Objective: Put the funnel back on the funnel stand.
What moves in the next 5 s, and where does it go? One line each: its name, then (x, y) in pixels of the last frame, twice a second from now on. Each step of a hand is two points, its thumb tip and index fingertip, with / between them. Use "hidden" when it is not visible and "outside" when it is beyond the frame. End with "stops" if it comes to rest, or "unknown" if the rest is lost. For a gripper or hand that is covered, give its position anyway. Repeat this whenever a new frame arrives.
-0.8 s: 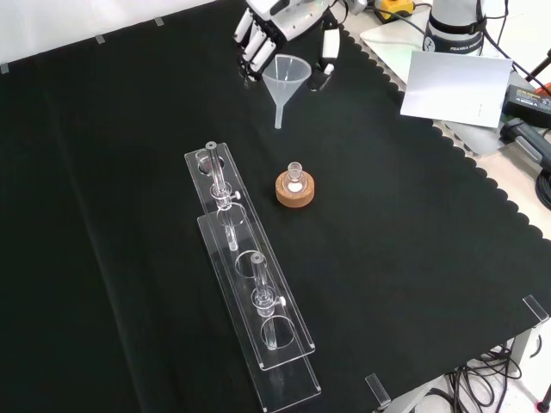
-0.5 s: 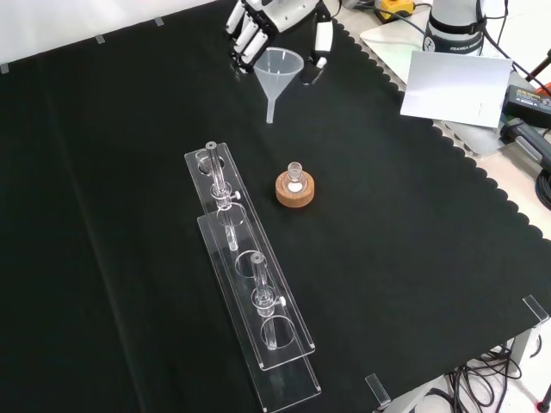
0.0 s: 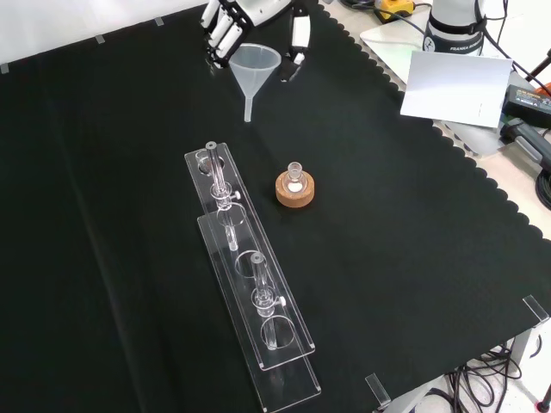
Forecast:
translucent plastic funnel: (254, 71) (239, 71) (223, 96) (218, 102) (213, 107) (210, 115) (210, 125) (212, 135) (215, 141) (210, 148) (206, 151)
white five-fingered robot hand: (284, 79)/(219, 68) (271, 78)/(204, 67) (255, 104)/(188, 98) (250, 110)/(183, 105) (245, 116)/(178, 112) (242, 123)/(175, 122) (242, 134)/(176, 134) (247, 144)/(179, 147) (249, 149)/(181, 156) (252, 149)/(179, 157) (261, 135)/(181, 139)

